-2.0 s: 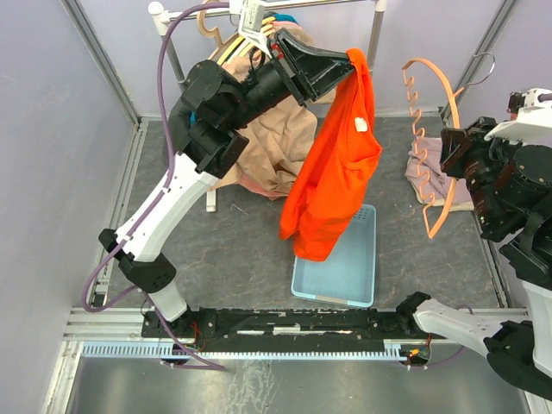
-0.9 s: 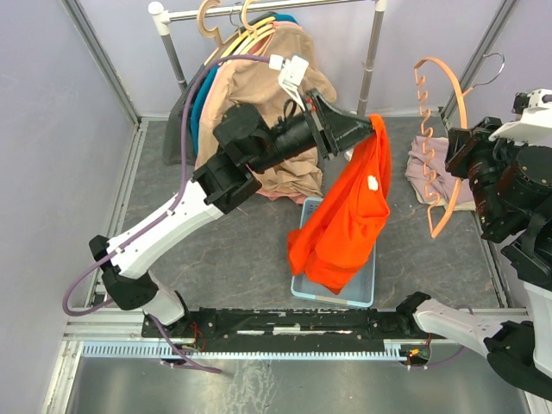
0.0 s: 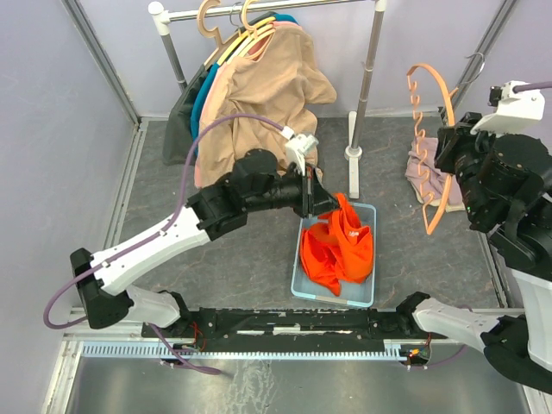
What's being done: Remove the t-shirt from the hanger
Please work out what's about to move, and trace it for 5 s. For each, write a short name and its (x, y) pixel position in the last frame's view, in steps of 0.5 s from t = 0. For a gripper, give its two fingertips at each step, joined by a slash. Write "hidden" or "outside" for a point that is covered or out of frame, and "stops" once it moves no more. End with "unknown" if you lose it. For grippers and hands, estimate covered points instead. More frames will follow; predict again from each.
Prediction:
orange wavy plastic hanger: (433, 142) (407, 131) (391, 129) (375, 109) (366, 73) (352, 73) (345, 66) (344, 63) (349, 68) (340, 70) (344, 71)
robot's left gripper: (341, 205)/(341, 205) (336, 230)/(336, 230) (351, 228)/(351, 228) (333, 219)/(356, 229) (321, 180)/(351, 191) (291, 154)/(325, 162) (272, 133)/(308, 136) (238, 97)/(277, 95) (210, 76)/(248, 68) (219, 68)/(252, 63) (229, 77)/(259, 73)
robot's right gripper: (442, 129)/(448, 130) (418, 116)/(424, 116) (402, 112)/(407, 112) (378, 101)/(383, 100) (382, 56)/(387, 56) (363, 59)/(368, 59) (357, 49)/(362, 49) (353, 47)/(358, 47) (349, 54)/(368, 54) (388, 55)/(409, 55) (385, 78)/(402, 77)

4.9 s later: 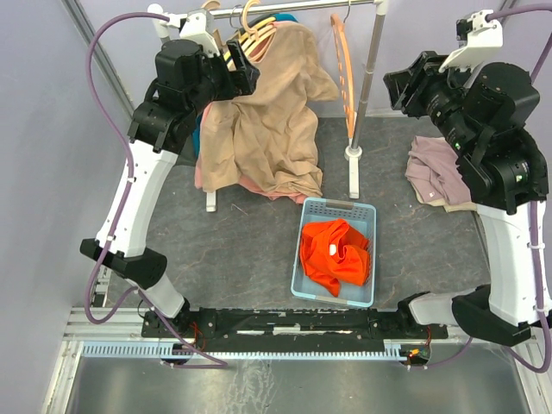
robot's left gripper: (228, 77)/(259, 73) (220, 77)/(250, 72) (221, 80)/(252, 75) (222, 85)/(253, 79) (234, 86)/(258, 83) (242, 79)/(257, 77) (245, 79)/(259, 77) (252, 75)/(258, 74) (258, 73)/(264, 72) (260, 67)/(266, 67) (256, 73)/(262, 73)
robot's right gripper: (387, 77)/(406, 76) (375, 79)/(391, 78) (375, 79)/(391, 78) (372, 78)/(388, 77) (372, 78)/(387, 78) (372, 77)/(388, 77) (372, 75)/(388, 75) (372, 75)/(388, 75) (367, 76)/(383, 75) (366, 75)/(381, 73) (363, 70)/(377, 69)

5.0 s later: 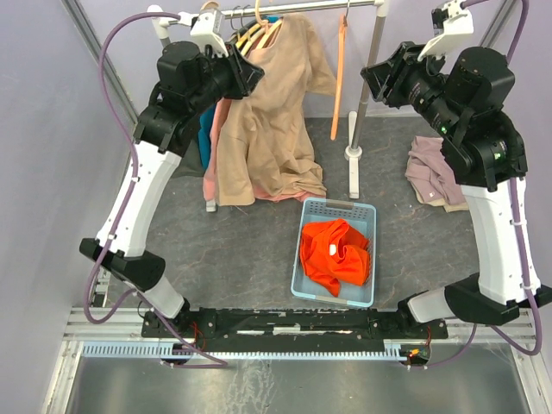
tan t-shirt: (271, 117) (265, 124) (261, 132) (258, 139) (259, 143) (259, 144) (260, 143) (264, 141) (265, 141) (267, 144) (268, 150)
light wooden hanger: (267, 50) (262, 56) (262, 65) (262, 77) (265, 83) (267, 85) (269, 85) (270, 82) (270, 83) (273, 87) (278, 96)
robot's left gripper: (257, 72)/(263, 72) (248, 83)/(254, 83) (247, 97)/(253, 98) (243, 110)/(249, 111) (248, 114)/(253, 116) (251, 117)/(256, 119) (253, 117)/(258, 118) (258, 112)/(263, 113) (260, 105)/(265, 106) (267, 109)/(271, 110) (271, 118)/(275, 119)
robot's right gripper: (363, 71)/(378, 70) (336, 68)/(349, 67) (302, 74)/(315, 73) (280, 80)/(292, 81) (276, 74)/(291, 77) (277, 73)/(287, 75) (282, 74)/(282, 74) (275, 77)/(275, 77) (270, 86)/(270, 86) (273, 93)/(282, 91) (290, 78)/(302, 73)

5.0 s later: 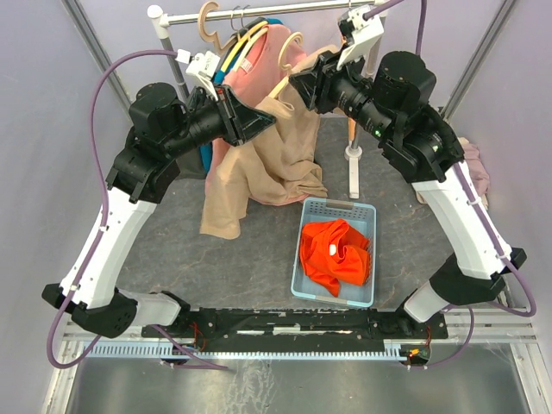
tan t-shirt: (268, 150) (267, 153) (266, 154) (273, 157) (281, 161) (285, 165) (279, 159) (276, 158) (273, 158) (269, 159) (266, 154)
light wooden hanger: (279, 97) (279, 101) (276, 97) (279, 93) (281, 89) (282, 85) (273, 81) (270, 81) (270, 83) (270, 86) (274, 82)
robot's left gripper: (272, 119)/(275, 120) (274, 123)/(278, 125) (272, 121)/(276, 122) (267, 120)/(272, 121) (248, 131)/(258, 134) (249, 140)/(258, 143) (250, 145)/(260, 147) (256, 112)/(268, 112) (266, 108)/(276, 108) (269, 103)/(272, 103) (278, 99)/(279, 98)
robot's right gripper: (290, 78)/(302, 73) (285, 80)/(296, 74) (283, 74)/(286, 72) (281, 70)/(284, 69) (283, 71)/(285, 70) (280, 63)/(281, 63) (272, 61)/(272, 61) (269, 62)/(269, 62) (263, 65)/(263, 65) (264, 65)/(264, 65) (277, 74)/(287, 71)

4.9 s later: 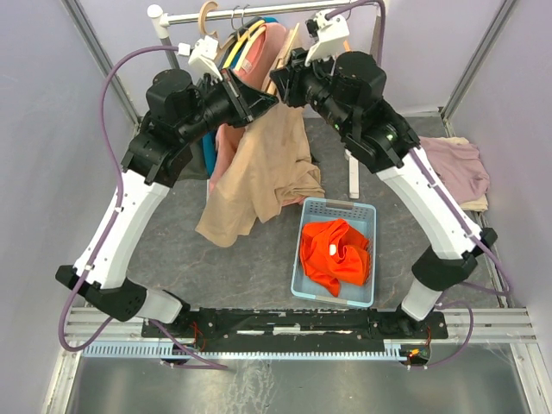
tan t-shirt: (265, 155) (274, 147) (278, 138) (279, 131) (281, 129) (285, 129) (290, 129) (293, 131) (291, 130) (289, 140) (288, 146)
light wooden hanger: (273, 85) (279, 72) (281, 62) (281, 55) (280, 55) (279, 58) (277, 61) (275, 64) (267, 75) (264, 95) (265, 106)
robot's left gripper: (275, 100)/(277, 100) (284, 87)/(285, 86) (283, 67)/(284, 65) (286, 54)/(287, 52) (283, 51)/(285, 49) (281, 48)/(282, 47) (281, 45)/(282, 43) (282, 43)/(283, 41) (277, 59)/(278, 57) (274, 87)/(274, 86) (269, 105)/(269, 103)
robot's right gripper: (272, 72)/(281, 69) (301, 97)/(312, 92) (281, 135)/(295, 128) (270, 159)/(283, 152) (269, 156)/(277, 152) (279, 167)/(279, 167) (300, 183)/(300, 183) (310, 193)/(310, 193) (312, 183)/(313, 183) (293, 125)/(310, 118) (294, 89)/(317, 82)

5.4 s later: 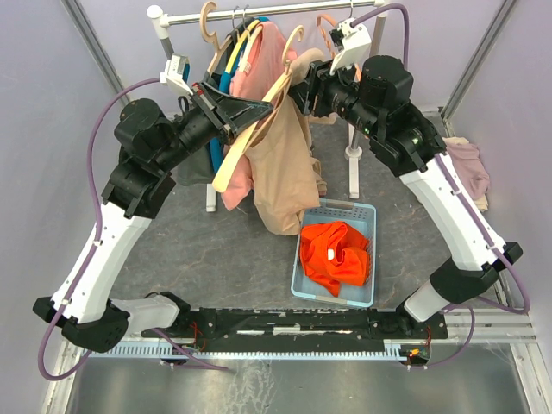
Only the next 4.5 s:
tan t-shirt: (287, 148) (287, 148) (287, 148) (286, 151) (293, 151) (303, 143) (310, 140) (313, 137) (327, 131) (349, 133)
light wooden hanger: (266, 112) (266, 112) (266, 112) (266, 112) (270, 115) (263, 114) (246, 108) (234, 95) (252, 84) (268, 77)
robot's left gripper: (271, 107)/(271, 106) (271, 107)/(271, 106) (271, 107)/(271, 106) (272, 107)/(272, 106) (276, 112)/(277, 111) (262, 117)/(262, 116) (242, 118)/(242, 117) (219, 106)/(219, 104) (258, 89)/(258, 87) (274, 72)/(274, 70)
robot's right gripper: (287, 89)/(305, 83) (294, 92)/(315, 85) (290, 93)/(310, 86) (288, 92)/(294, 90) (311, 79)/(311, 79) (335, 65)/(335, 65) (340, 60)/(340, 60) (342, 58)/(342, 58) (342, 44)/(342, 44) (362, 36)/(362, 36)

